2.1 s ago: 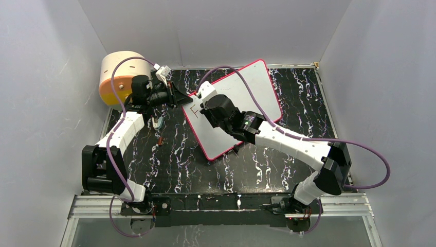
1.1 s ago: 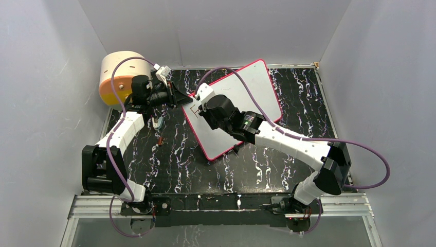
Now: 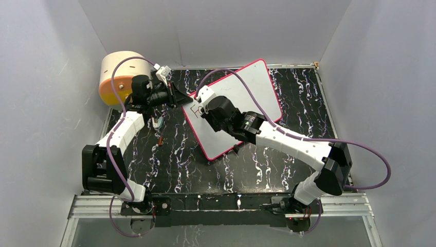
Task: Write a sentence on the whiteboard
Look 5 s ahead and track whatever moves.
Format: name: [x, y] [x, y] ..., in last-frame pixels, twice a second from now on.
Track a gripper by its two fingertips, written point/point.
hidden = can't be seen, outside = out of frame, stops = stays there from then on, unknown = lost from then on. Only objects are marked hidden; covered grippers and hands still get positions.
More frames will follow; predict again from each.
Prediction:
white marker pen: [205, 115] [207, 113] [208, 111] [208, 110] [209, 110] [209, 111] [211, 112] [214, 110] stops
robot's right gripper: [210, 118]/[212, 117] [213, 116]/[214, 115] [212, 113]/[214, 112] [212, 111]/[213, 110] [212, 112]/[213, 111] [213, 114]/[214, 114] [216, 115]/[217, 114] [216, 112]/[217, 111] stops

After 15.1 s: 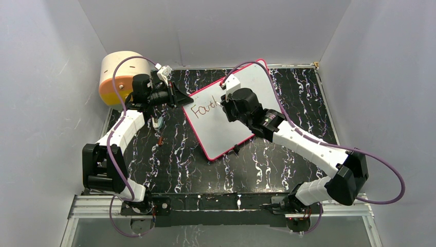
white marker pen: [223, 104] [223, 102] [223, 101] [224, 100] [225, 101] [225, 102] [226, 104] [237, 100] [242, 98] [239, 98] [238, 97]
robot's right gripper: [224, 108]/[226, 107] [223, 107]/[224, 106] [224, 106]/[225, 105] [225, 104]/[226, 103] [226, 105]/[227, 104] [227, 108]/[228, 107] [228, 109]/[229, 108] [239, 102]/[240, 101] [241, 101]/[242, 100] [239, 101]/[240, 100] [237, 99]/[239, 98]

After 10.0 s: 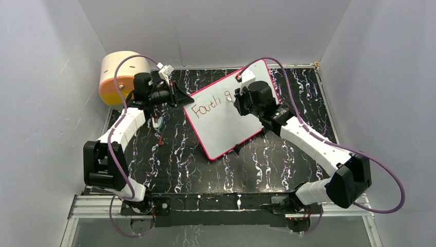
white marker pen: [236, 102] [242, 95] [241, 94] [238, 95] [238, 95] [238, 95] [239, 96] [240, 96] [241, 94] stops
robot's right gripper: [235, 103]/[237, 102] [241, 97]/[243, 97] [240, 97]/[242, 96] [238, 97]/[240, 97] [238, 97]/[239, 96] [238, 97]/[239, 96] [239, 99]/[240, 98] [241, 99]/[242, 98] stops

